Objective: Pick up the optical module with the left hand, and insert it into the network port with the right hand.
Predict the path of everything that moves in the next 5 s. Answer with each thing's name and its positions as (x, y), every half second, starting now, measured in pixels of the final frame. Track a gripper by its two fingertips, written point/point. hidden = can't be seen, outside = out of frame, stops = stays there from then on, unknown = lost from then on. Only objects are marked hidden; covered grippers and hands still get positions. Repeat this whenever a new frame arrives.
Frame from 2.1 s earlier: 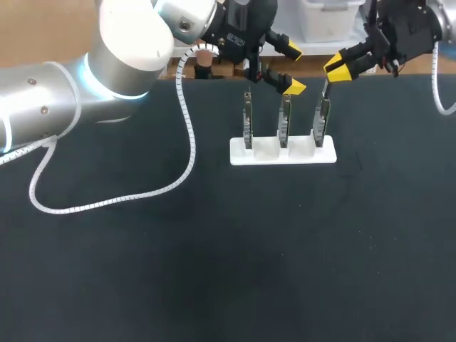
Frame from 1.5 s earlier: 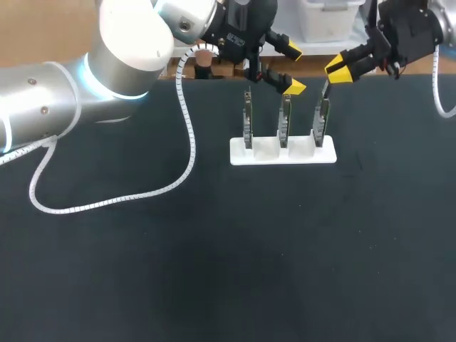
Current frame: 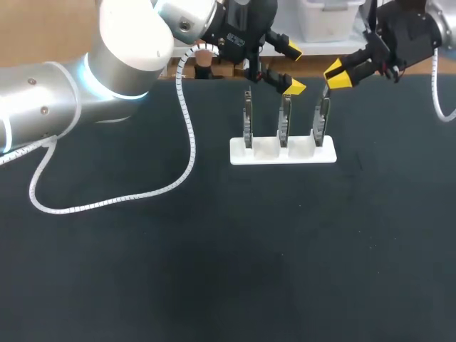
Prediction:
small metal optical module: (327, 91) (327, 91) (328, 90) (329, 88) (330, 86) stops
robot's right gripper: (328, 83)/(326, 78) (329, 82)/(326, 78) (331, 83)/(329, 78) (333, 84)/(331, 79) (332, 78)/(330, 74) (330, 68)/(328, 64) (329, 70)/(326, 65) (326, 73)/(325, 69) (326, 72)/(325, 68) (326, 77)/(325, 72) (326, 73)/(324, 68)

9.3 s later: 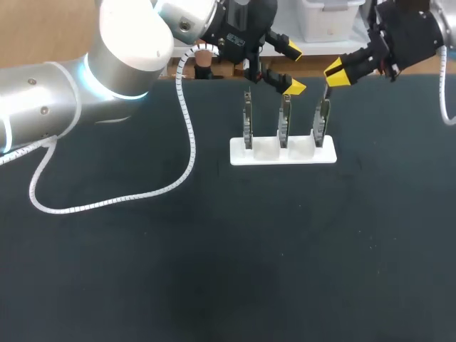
robot's right gripper: (328, 80)/(326, 76) (328, 79)/(326, 75) (326, 81)/(324, 76) (327, 82)/(325, 78) (325, 82)/(323, 78) (325, 85)/(323, 81) (324, 87)/(323, 83) (326, 88)/(321, 73) (330, 87)/(322, 61) (327, 76)/(325, 71) (326, 75)/(326, 75)

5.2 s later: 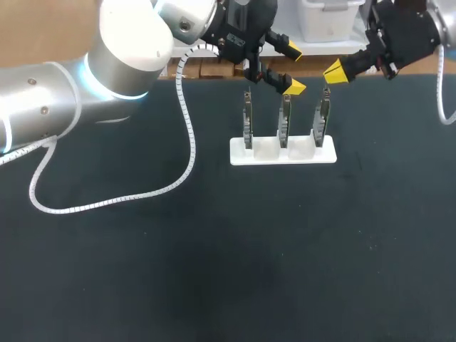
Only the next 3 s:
robot's right gripper: (326, 78)/(326, 77) (325, 86)/(325, 86) (324, 89)/(324, 89) (323, 87)/(323, 87) (326, 86)/(326, 86) (325, 88)/(325, 88) (324, 91)/(324, 91)

